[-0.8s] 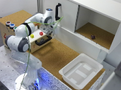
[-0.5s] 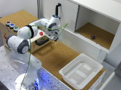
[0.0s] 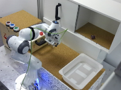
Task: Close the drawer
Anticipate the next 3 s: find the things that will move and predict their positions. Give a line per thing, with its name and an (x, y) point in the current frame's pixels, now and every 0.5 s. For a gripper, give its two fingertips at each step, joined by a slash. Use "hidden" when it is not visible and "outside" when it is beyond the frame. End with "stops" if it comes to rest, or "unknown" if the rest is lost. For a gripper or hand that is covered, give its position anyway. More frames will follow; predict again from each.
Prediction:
wooden drawer with black handle: (39, 40) (39, 40) (36, 38) (33, 36) (31, 35) (30, 34) (29, 34)
gripper: (55, 45)/(50, 42) (51, 43)/(50, 42) (47, 40)/(47, 40) (43, 38)/(43, 38) (40, 35)/(40, 35) (37, 33)/(37, 33) (41, 34)/(41, 34)

